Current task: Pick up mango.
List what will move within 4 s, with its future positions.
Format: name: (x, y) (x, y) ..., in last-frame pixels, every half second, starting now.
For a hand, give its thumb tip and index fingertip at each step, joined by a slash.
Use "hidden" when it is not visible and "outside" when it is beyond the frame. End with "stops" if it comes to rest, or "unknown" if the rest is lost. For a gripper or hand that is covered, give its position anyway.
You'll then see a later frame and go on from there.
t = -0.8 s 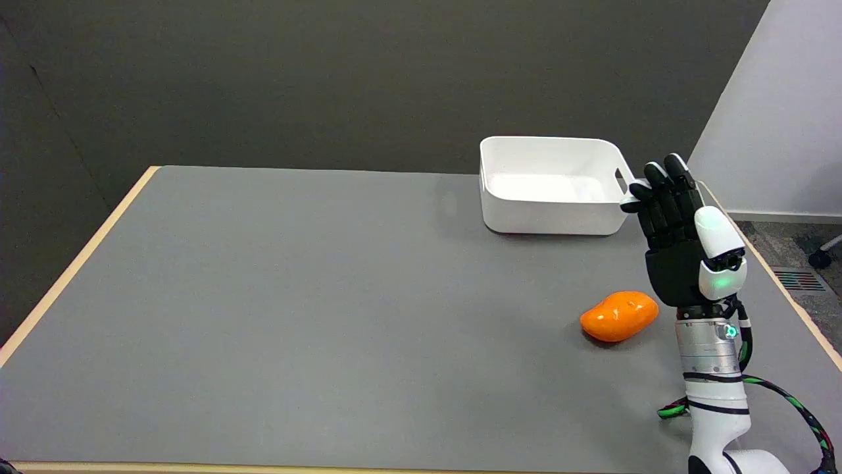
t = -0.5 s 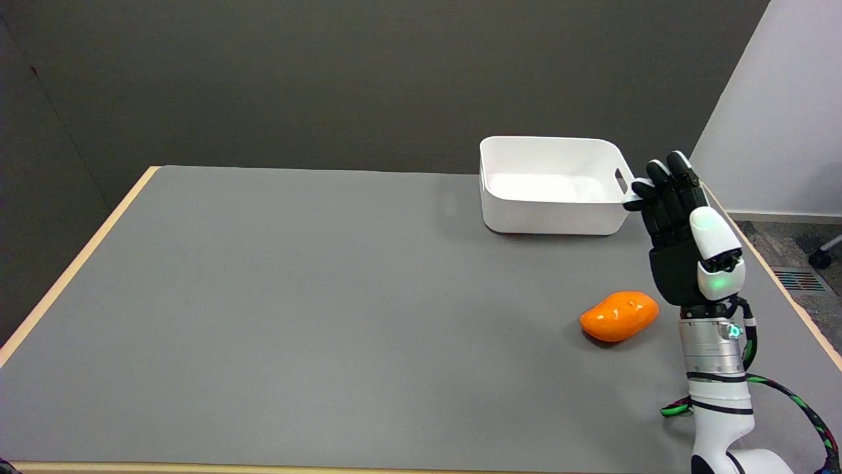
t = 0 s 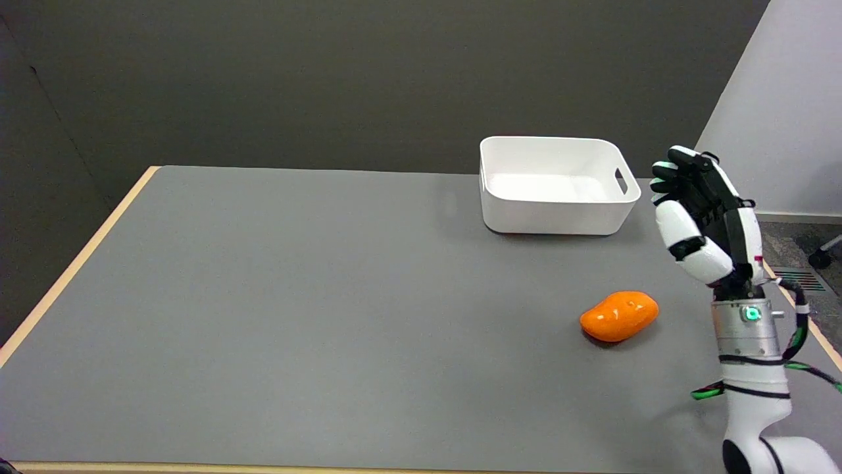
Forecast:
five-fingered robot hand: (662, 205)/(674, 150) (678, 221)/(690, 163) (687, 243)/(698, 180) (666, 289)/(668, 218) (645, 334)/(638, 256) (630, 365)/(614, 282) (629, 352)/(605, 275) (625, 353)/(595, 283) (626, 352)/(595, 286)

